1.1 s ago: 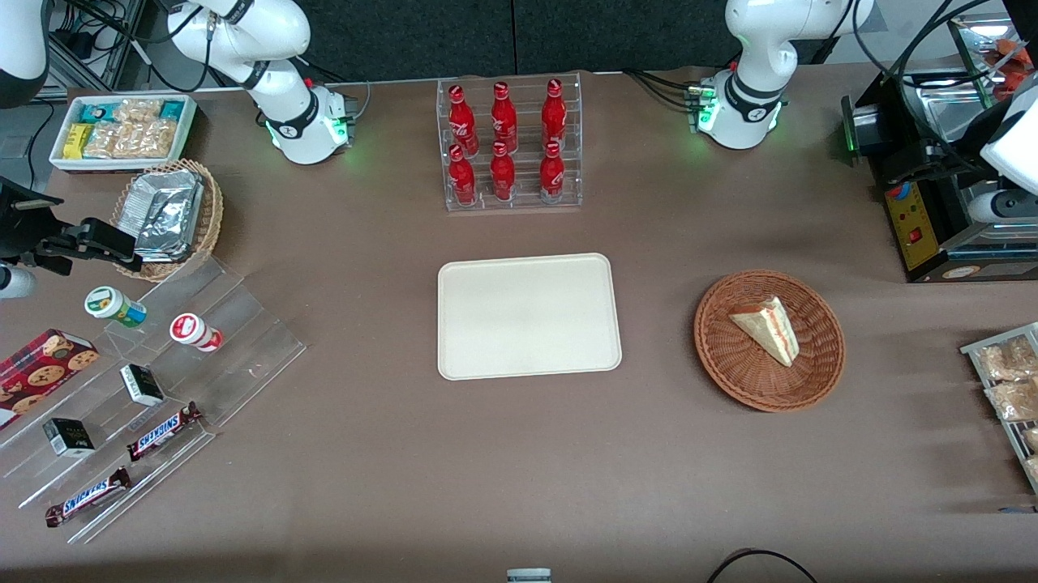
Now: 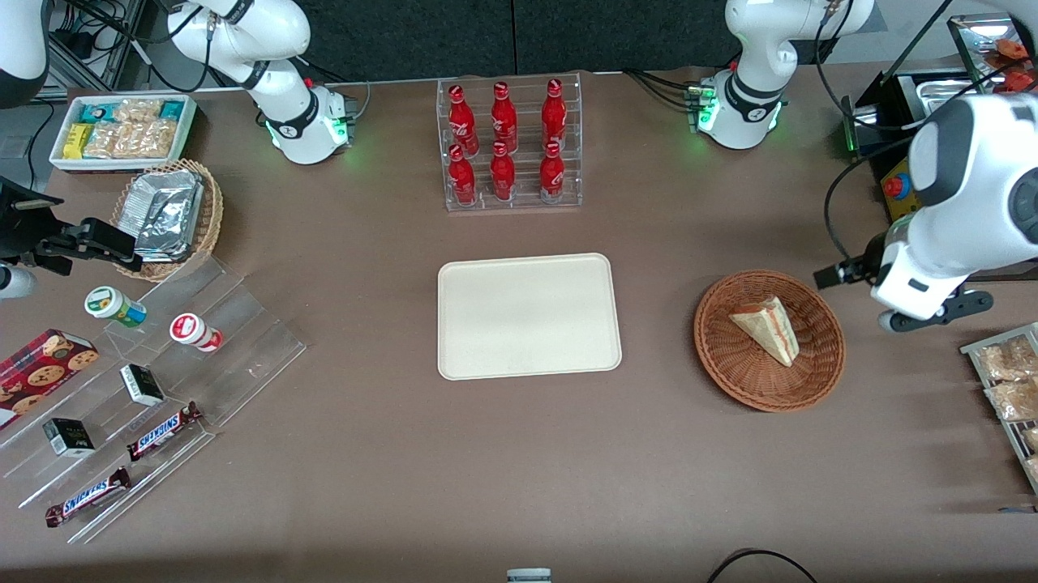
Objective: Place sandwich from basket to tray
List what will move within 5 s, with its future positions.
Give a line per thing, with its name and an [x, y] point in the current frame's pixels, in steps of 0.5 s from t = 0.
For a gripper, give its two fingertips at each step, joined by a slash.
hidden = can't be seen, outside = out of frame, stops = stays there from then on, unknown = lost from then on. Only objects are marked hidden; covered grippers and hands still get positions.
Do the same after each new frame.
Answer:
triangular sandwich: [767, 329] [767, 329] [767, 329] [767, 330] [767, 330] [760, 333] [717, 321] [639, 314] [561, 308] [526, 311] [524, 313]
gripper: [822, 282]/[876, 266] [790, 326]/[825, 299] [769, 336]/[801, 310] [761, 334]/[793, 308] [759, 330]/[785, 309] [758, 326]/[768, 318] [715, 303]/[723, 299] [596, 295]/[604, 292] [536, 290]/[543, 289] [522, 295]/[529, 294] [521, 300]/[529, 300]

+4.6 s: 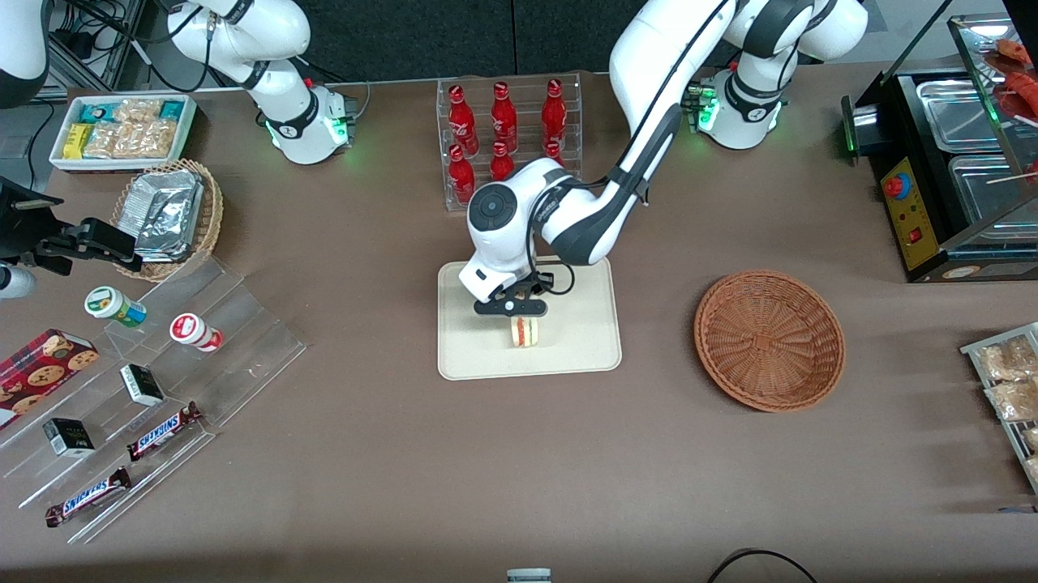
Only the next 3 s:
gripper: [520, 298]/[528, 298] [518, 300]/[532, 300] [502, 292]/[547, 291] [546, 278]/[599, 268] [684, 250]/[746, 233] [838, 227]/[906, 218] [889, 204]/[959, 202]

